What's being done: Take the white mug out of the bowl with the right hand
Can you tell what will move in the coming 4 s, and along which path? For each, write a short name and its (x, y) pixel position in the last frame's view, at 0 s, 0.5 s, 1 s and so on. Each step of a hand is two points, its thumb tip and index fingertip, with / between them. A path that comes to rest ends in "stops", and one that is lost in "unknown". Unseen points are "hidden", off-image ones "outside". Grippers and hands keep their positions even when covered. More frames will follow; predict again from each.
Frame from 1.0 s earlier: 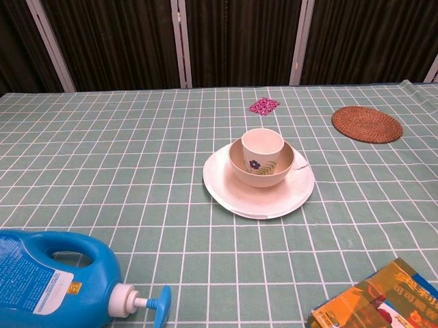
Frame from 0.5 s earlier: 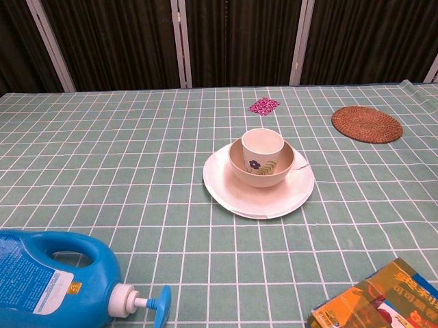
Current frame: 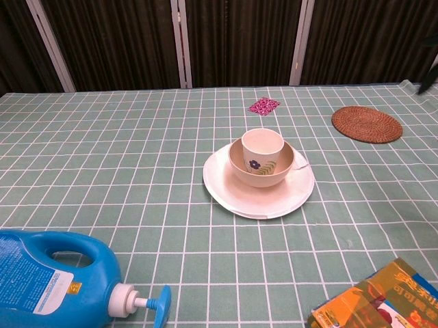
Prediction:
white floral mug: (261, 154) (261, 154) (261, 154) (261, 154) (260, 156) (282, 131) (378, 108) (407, 149) (408, 154)
right robot hand: (437, 126)/(418, 94) (303, 155)/(291, 124) (261, 159)/(256, 139) (267, 157)/(265, 149) (265, 156)/(264, 152) (293, 122)/(292, 117) (393, 98)/(392, 92) (423, 139)/(421, 132) (434, 125)/(422, 108)

